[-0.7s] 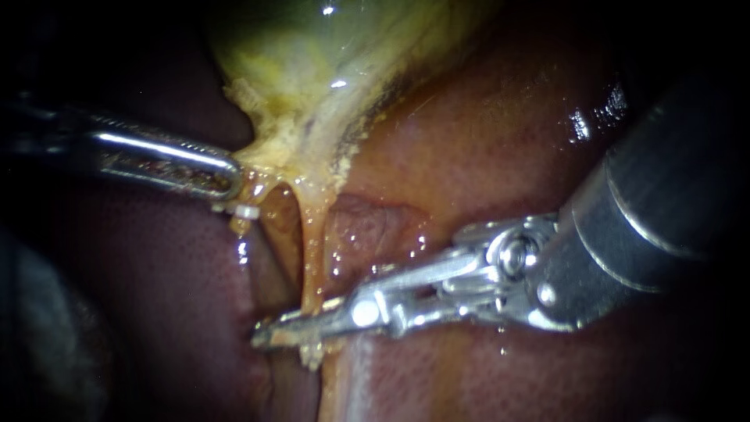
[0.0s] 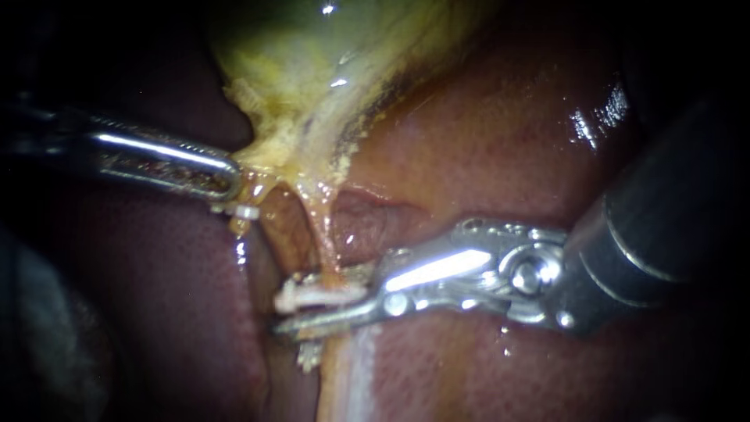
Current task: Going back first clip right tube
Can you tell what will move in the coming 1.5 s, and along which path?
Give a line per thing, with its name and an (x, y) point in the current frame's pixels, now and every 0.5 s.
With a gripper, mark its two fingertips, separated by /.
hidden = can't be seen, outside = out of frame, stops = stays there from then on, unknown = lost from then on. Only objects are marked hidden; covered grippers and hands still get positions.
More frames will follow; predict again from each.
white surgical clip: (319, 294) (320, 300) (321, 306) (331, 309)
small white surgical clip: (238, 211) (237, 211) (236, 211) (259, 220)
left gripper: (241, 176)/(236, 191) (240, 176)/(234, 192) (238, 176)/(232, 192) (262, 186)/(256, 202)
right gripper: (287, 281)/(274, 331) (359, 244)/(351, 307) (431, 207)/(429, 284) (450, 201)/(450, 283)

